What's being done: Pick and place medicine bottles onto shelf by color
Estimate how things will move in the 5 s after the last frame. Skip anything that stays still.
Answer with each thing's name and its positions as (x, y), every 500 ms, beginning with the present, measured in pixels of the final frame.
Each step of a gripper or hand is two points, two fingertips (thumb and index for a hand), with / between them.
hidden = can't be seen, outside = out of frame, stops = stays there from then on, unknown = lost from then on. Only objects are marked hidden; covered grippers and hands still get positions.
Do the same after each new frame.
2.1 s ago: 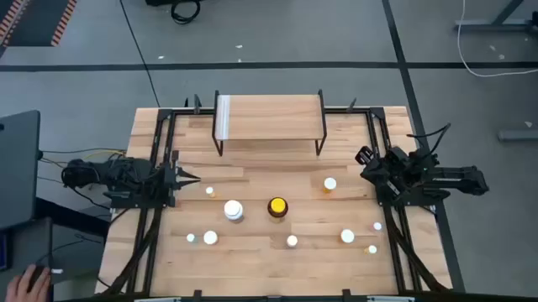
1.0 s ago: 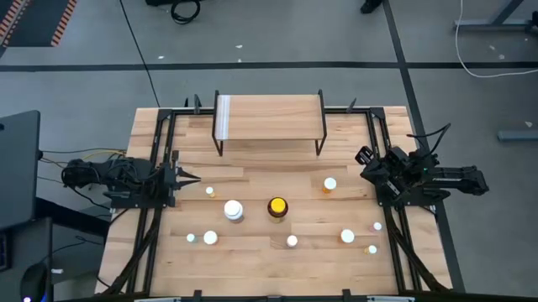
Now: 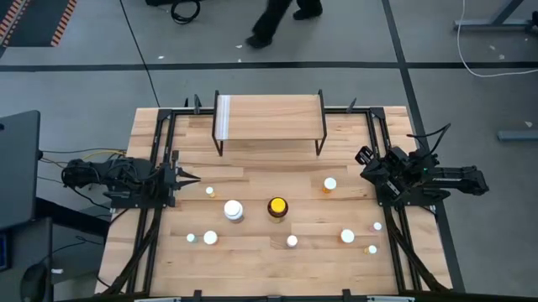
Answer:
robot's left gripper: (201, 179)/(201, 180) (201, 179)/(201, 180) (201, 178)/(201, 180) (200, 172)/(200, 174) (201, 172)/(200, 173) (193, 152)/(194, 155) (204, 148)/(206, 157) (206, 145)/(210, 156) (210, 143)/(216, 154) stops
robot's right gripper: (360, 174)/(360, 173) (360, 174)/(360, 173) (360, 174)/(360, 173) (360, 174)/(360, 173) (360, 174)/(360, 173) (359, 173)/(359, 173) (334, 167)/(334, 166) (339, 163)/(339, 162) (341, 157)/(340, 156) (346, 140)/(347, 136) (334, 154)/(341, 143)

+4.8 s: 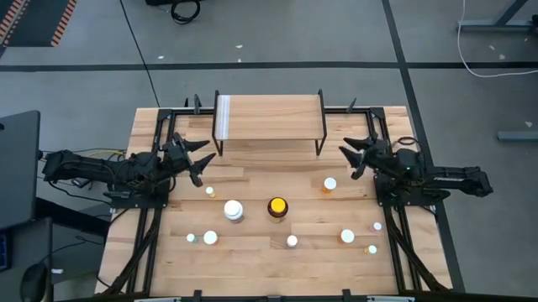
robot's right gripper: (338, 147)/(343, 139) (329, 156)/(336, 145) (322, 178)/(328, 163) (327, 187)/(336, 170) (327, 189)/(335, 172) (327, 189)/(335, 172) (327, 190)/(334, 174) (326, 188)/(333, 173) (325, 190)/(332, 174) stops

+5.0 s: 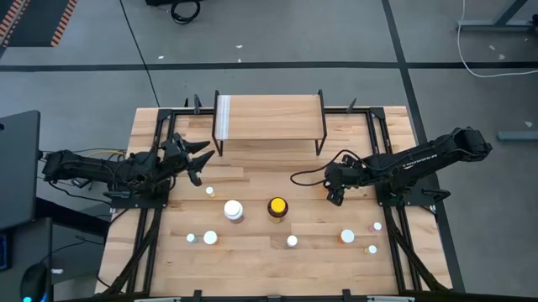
orange pill bottle with white cap: (330, 185) (317, 168) (308, 147) (307, 128) (311, 117) (315, 108) (315, 111) hidden hidden hidden hidden
robot's right gripper: (326, 187)/(331, 177) (312, 175)/(316, 163) (306, 148)/(311, 136) (298, 131)/(304, 120) (304, 122)/(311, 112) (307, 120)/(314, 110) (308, 122)/(315, 112) (317, 124)/(320, 110) (315, 134)/(314, 115) (318, 132)/(314, 115) (318, 131)/(313, 114)

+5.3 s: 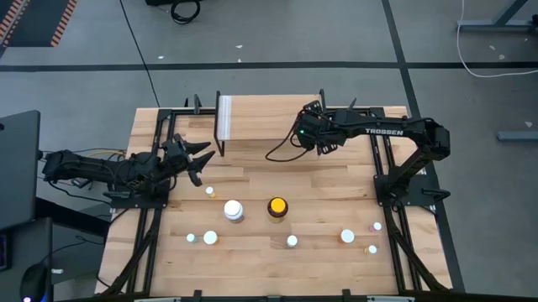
robot's right gripper: (318, 132)/(311, 116) (316, 131)/(312, 120) (315, 129)/(312, 120) (316, 127)/(313, 119) (311, 125)/(310, 117) (305, 114)/(309, 103) (317, 120)/(313, 107) (315, 118)/(311, 106) (310, 119)/(308, 106) (306, 122)/(304, 109) (306, 117)/(305, 104)

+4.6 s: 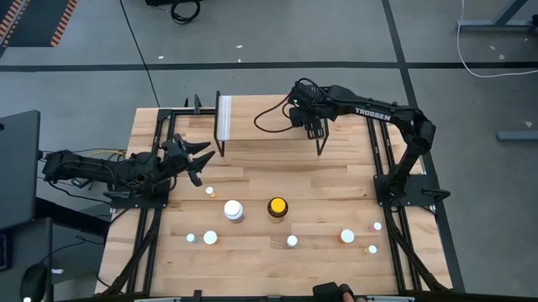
hand on the right: (338, 300)/(346, 294) (338, 300)/(347, 288) (336, 299)/(345, 287) (336, 299)/(343, 288) (335, 299)/(342, 287) (339, 295)/(347, 282) (340, 293)/(349, 282) (340, 293)/(350, 282) (339, 294)/(348, 285) (338, 300)/(346, 293) outside
robot's right gripper: (306, 121)/(304, 108) (306, 117)/(304, 105) (304, 119)/(302, 106) (301, 117)/(300, 107) (300, 115)/(299, 106) (302, 115)/(303, 105) (303, 116)/(304, 104) (303, 118)/(304, 108) (299, 114)/(300, 103) (288, 97)/(293, 88) (286, 93)/(292, 85)

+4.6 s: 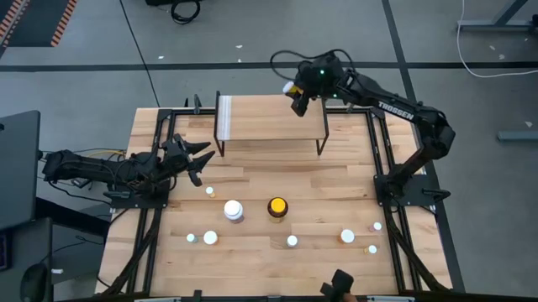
orange pill bottle with white cap: (293, 90) (302, 96) (310, 101) (316, 111) (318, 120) (319, 124) stops
robot's right gripper: (286, 94)/(291, 85) (289, 92)/(295, 84) (309, 97)/(316, 90) (307, 116)/(313, 108) (315, 120)/(321, 113) (315, 126)/(321, 118) (311, 128)/(318, 120) (311, 126)/(319, 118) (312, 124)/(320, 115) (311, 127)/(318, 116) (312, 133)/(320, 120)

